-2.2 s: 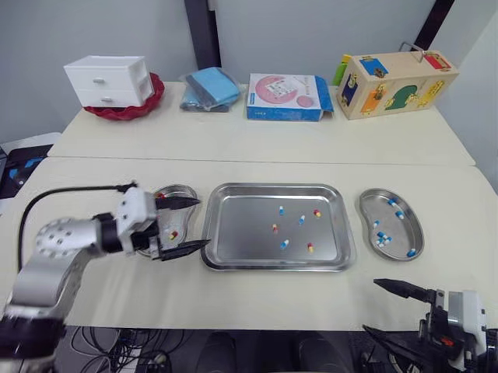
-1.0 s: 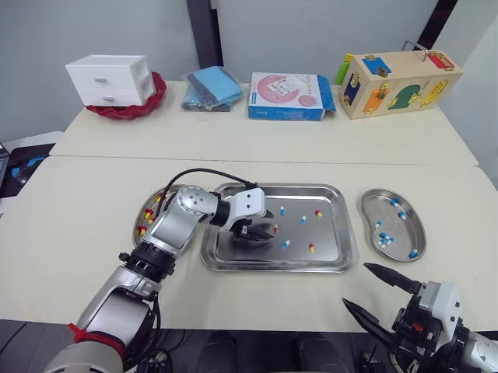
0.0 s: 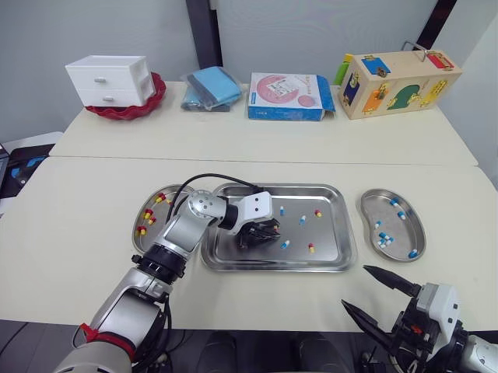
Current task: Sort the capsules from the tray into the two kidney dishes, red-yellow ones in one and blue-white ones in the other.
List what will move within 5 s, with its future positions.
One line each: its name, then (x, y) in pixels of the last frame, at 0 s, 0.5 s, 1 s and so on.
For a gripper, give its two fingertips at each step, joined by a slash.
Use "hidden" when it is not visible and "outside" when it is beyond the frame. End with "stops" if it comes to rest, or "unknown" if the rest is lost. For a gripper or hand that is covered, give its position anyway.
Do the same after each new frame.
red-yellow capsule: (275, 228) (276, 228) (257, 218) (204, 209) (172, 207) (163, 209) (159, 210) (158, 211) stops
left gripper: (280, 224)/(281, 235) (280, 225)/(281, 234) (260, 215)/(261, 222) (206, 206)/(209, 212) (172, 203)/(178, 210) (166, 198)/(183, 219) (143, 194)/(163, 215) (107, 197)/(131, 216) (70, 202)/(98, 218) (121, 212)/(138, 237) (175, 231)/(182, 270)
right gripper: (363, 266)/(341, 300) (363, 267)/(342, 301) (357, 274)/(340, 314) (351, 272)/(340, 317) (348, 266)/(339, 310) (348, 266)/(340, 309) (359, 265)/(349, 306) (368, 268)/(356, 308) (375, 273)/(363, 312) (370, 262)/(358, 303) (359, 243)/(347, 284)

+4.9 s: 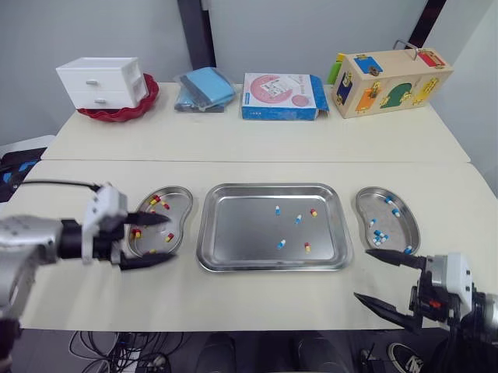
blue-white capsule: (281, 244) (287, 244) (285, 244) (284, 244) (283, 244) (282, 243) (282, 242) (282, 241) (289, 241) (293, 240) (301, 233)
left gripper: (171, 220)/(177, 255) (190, 277)/(200, 330) (188, 277)/(207, 322) (184, 281)/(204, 325) (182, 282)/(201, 325) (182, 280)/(200, 323) (183, 276)/(202, 319) (184, 272)/(203, 315) (185, 269)/(204, 312) (186, 267)/(205, 310) (189, 270)/(207, 314)
right gripper: (365, 251)/(353, 293) (334, 212)/(322, 249) (313, 205)/(298, 235) (298, 220)/(286, 244) (289, 227)/(281, 251) (285, 230)/(280, 252) (282, 231)/(279, 247) (280, 232)/(279, 243) (285, 230)/(282, 246) (292, 232)/(289, 246) (302, 230)/(301, 237)

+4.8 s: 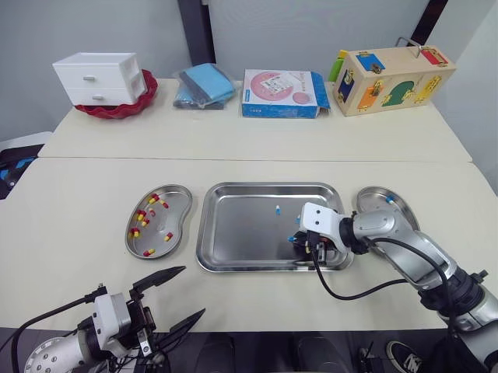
blue-white capsule: (293, 239) (313, 225) (405, 227) (394, 240) stops
left gripper: (186, 267)/(205, 309) (195, 275)/(209, 322) (198, 271)/(206, 321) (198, 274)/(206, 325) (197, 273)/(206, 321) (196, 272)/(208, 320) (189, 272)/(206, 314) (182, 273)/(205, 309) (177, 274)/(203, 307) stops
right gripper: (295, 235)/(293, 243) (314, 223)/(313, 228) (405, 226)/(404, 231) (412, 224)/(399, 231) (459, 215)/(436, 226) (496, 210)/(468, 223) (460, 198)/(437, 220) (407, 192)/(390, 219) (333, 194)/(322, 222) (292, 194)/(280, 218) (282, 197)/(271, 214)

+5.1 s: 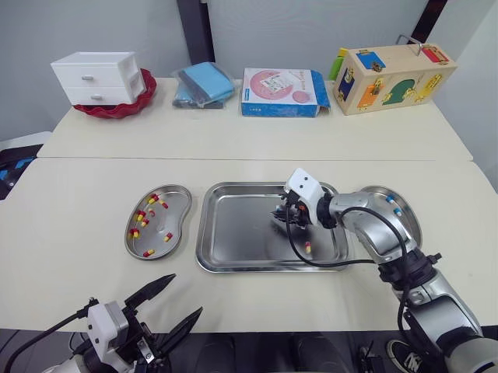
blue-white capsule: (278, 210) (277, 210) (276, 207) (317, 208) (357, 209) (401, 216) (410, 223) stops
left gripper: (176, 274)/(202, 307) (176, 273)/(203, 306) (176, 273)/(203, 306) (183, 273)/(205, 312) (191, 274)/(207, 317) (196, 275)/(209, 322) (195, 274)/(209, 320) (194, 275)/(208, 320) (192, 274)/(208, 318) (191, 273)/(207, 315) (188, 270)/(206, 310)
right gripper: (281, 197)/(271, 213) (280, 204)/(272, 215) (279, 205)/(275, 211) (319, 206)/(316, 212) (359, 207)/(357, 213) (402, 212)/(398, 218) (434, 214)/(420, 227) (469, 212)/(445, 233) (474, 212)/(450, 233) (479, 211)/(454, 232) (402, 206)/(396, 241)

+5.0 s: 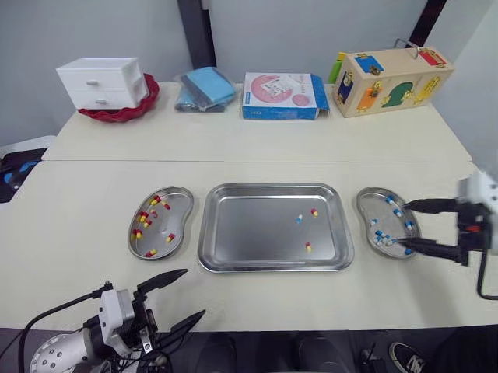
blue-white capsule: (300, 219) (301, 220) (300, 219) (300, 219) (300, 219) (299, 219) (306, 216) (344, 207) (399, 214) (405, 225) (408, 226)
left gripper: (188, 270)/(206, 310) (185, 270)/(206, 308) (184, 271)/(206, 308) (185, 271)/(206, 308) (186, 271)/(207, 308) (187, 271)/(208, 308) (188, 270)/(208, 308) (194, 270)/(212, 312) (205, 274)/(214, 322) (209, 270)/(220, 318) (184, 262)/(202, 301)
right gripper: (402, 206)/(396, 241) (338, 206)/(329, 236) (310, 214)/(302, 239) (310, 218)/(303, 242) (305, 206)/(296, 227) (303, 211)/(293, 228) (308, 212)/(303, 223) (345, 203)/(341, 213) (402, 212)/(394, 221) (417, 208)/(397, 230) (414, 235)/(401, 267)

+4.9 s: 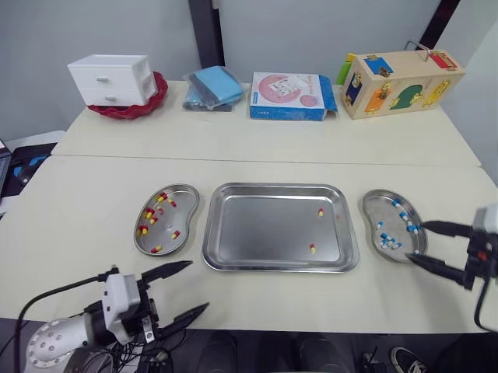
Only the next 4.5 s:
left gripper: (193, 262)/(209, 303) (149, 260)/(171, 292) (145, 263)/(163, 297) (227, 212)/(231, 250) (298, 212)/(294, 250) (320, 226)/(315, 262) (319, 234)/(316, 258) (317, 240)/(316, 252) (316, 243)/(315, 249) (314, 241)/(313, 247)
right gripper: (419, 225)/(405, 255) (392, 276)/(382, 315) (384, 258)/(371, 294) (379, 257)/(361, 292) (377, 260)/(358, 292) (379, 262)/(359, 293) (379, 263)/(359, 293) (378, 263)/(358, 293) stops

